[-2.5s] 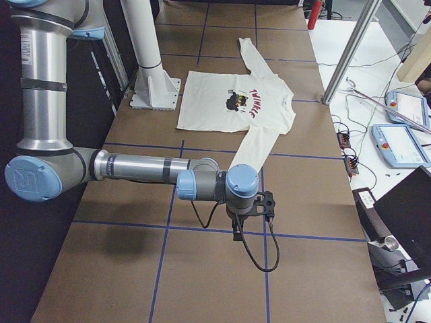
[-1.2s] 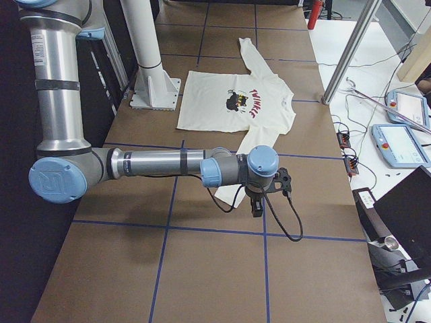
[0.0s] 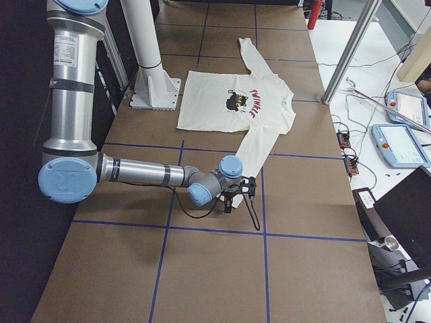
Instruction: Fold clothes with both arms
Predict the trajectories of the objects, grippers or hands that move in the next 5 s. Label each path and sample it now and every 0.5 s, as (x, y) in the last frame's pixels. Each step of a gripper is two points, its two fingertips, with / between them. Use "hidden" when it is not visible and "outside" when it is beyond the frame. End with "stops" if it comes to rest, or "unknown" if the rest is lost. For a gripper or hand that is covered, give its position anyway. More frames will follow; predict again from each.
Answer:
cream long-sleeve shirt: (241, 108) (241, 108) (241, 108) (241, 108) (241, 108) (241, 108) (241, 107) (241, 105) (240, 102) (239, 99) (238, 99)
robot's right gripper: (229, 191)/(228, 209) (223, 193)/(222, 211) (224, 192)/(223, 208) (224, 192)/(224, 203) (224, 194)/(224, 202) (226, 196)/(226, 197) (234, 180)/(234, 181) (262, 130)/(262, 131) (282, 70)/(282, 71) (267, 46)/(267, 47) (258, 58)/(258, 59)

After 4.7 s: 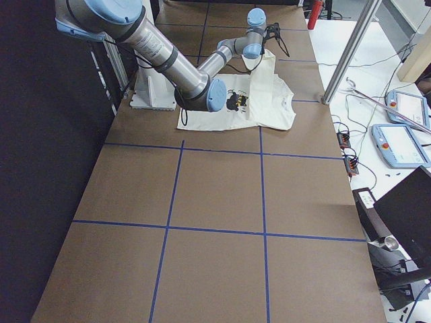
robot's left gripper: outside outside outside (254, 7)/(253, 13) (247, 26)/(250, 30) (244, 33)/(248, 38) (243, 35)/(247, 40) (242, 36)/(246, 42) (242, 38)/(245, 43) stops
robot's right gripper: (262, 50)/(262, 51) (257, 58)/(257, 59) (253, 49)/(254, 59) (259, 58)/(259, 70) (262, 94)/(264, 106) (260, 114)/(263, 128) (259, 117)/(262, 131) stops

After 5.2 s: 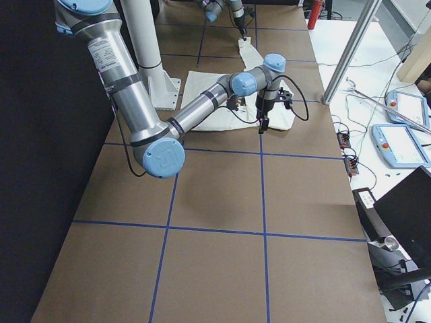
robot's left gripper: (245, 41)/(246, 41) (256, 41)/(256, 41) (256, 33)/(256, 33) (253, 29)/(253, 29) (264, 48)/(264, 48) (274, 71)/(274, 71) (265, 93)/(265, 93) (251, 110)/(259, 109) (244, 95)/(254, 97) (237, 67)/(242, 71) (230, 50)/(233, 54)
robot's right gripper: (256, 122)/(259, 136) (246, 145)/(248, 160) (242, 157)/(244, 173) (242, 158)/(244, 174) (242, 159)/(244, 175) (242, 160)/(243, 177) (242, 161)/(243, 177) (246, 157)/(247, 173) (246, 141)/(246, 157) (231, 120)/(228, 135) (199, 111)/(194, 124)

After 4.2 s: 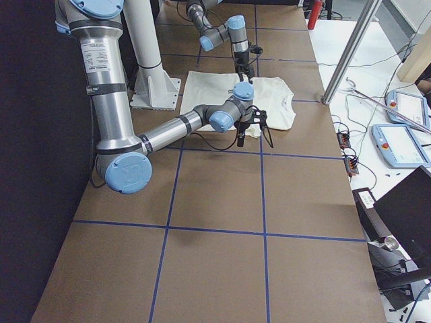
robot's left gripper: (242, 82)/(250, 85) (232, 55)/(236, 60) (230, 49)/(233, 53) (230, 49)/(233, 53) (230, 49)/(233, 53) (230, 49)/(233, 53) (230, 49)/(233, 54) (217, 57)/(221, 62) (194, 67)/(198, 73) (190, 68)/(194, 75) (189, 70)/(192, 76)
robot's right gripper: (241, 130)/(240, 146) (215, 114)/(210, 127) (190, 112)/(185, 125) (186, 116)/(181, 128) (185, 121)/(180, 133) (184, 125)/(181, 132) (183, 128)/(182, 128) (184, 119)/(184, 119) (185, 115)/(185, 115) stops

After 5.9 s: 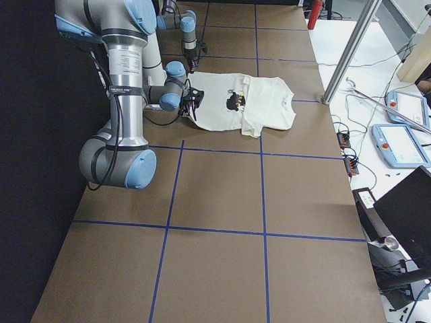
cream long-sleeve shirt: (238, 103) (238, 101) (226, 99) (212, 98) (220, 99) (227, 100) (233, 100) stops
robot's left gripper: (192, 73)/(192, 74) (191, 69)/(191, 70) (180, 58)/(181, 58) (169, 50)/(169, 50) (184, 46)/(184, 46) (212, 46)/(212, 46) (236, 49)/(236, 49) (248, 59)/(248, 59) (250, 61)/(250, 61) (249, 61)/(254, 66) (249, 57)/(256, 64)
robot's right gripper: (188, 115)/(188, 115) (186, 111)/(186, 112) (169, 104)/(169, 104) (158, 99)/(158, 100) (186, 97)/(186, 97) (216, 101)/(215, 102) (242, 107)/(242, 107) (254, 114)/(254, 114) (255, 112)/(255, 113) (257, 107)/(253, 116) (237, 105)/(232, 120)

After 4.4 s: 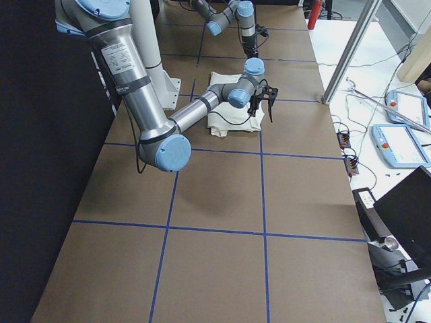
cream long-sleeve shirt: (236, 103) (236, 103) (236, 103) (236, 103) (236, 103) (235, 104) (233, 105) (229, 106) (216, 112) (212, 113) (211, 114)
robot's left gripper: (250, 63)/(253, 65) (249, 58)/(256, 64) (249, 56)/(256, 62) (249, 56)/(256, 62) (249, 56)/(256, 62) (249, 56)/(256, 62) (249, 57)/(256, 63) (249, 57)/(256, 63) (249, 57)/(256, 63) (245, 59)/(251, 65) (220, 72)/(226, 77)
robot's right gripper: (256, 109)/(254, 116) (245, 102)/(239, 117) (221, 113)/(217, 127) (211, 118)/(207, 129) (212, 120)/(208, 131) (210, 124)/(209, 129) (208, 126)/(208, 126) (198, 129)/(198, 129) (175, 127)/(175, 127) (169, 112)/(168, 117) (198, 88)/(193, 103)

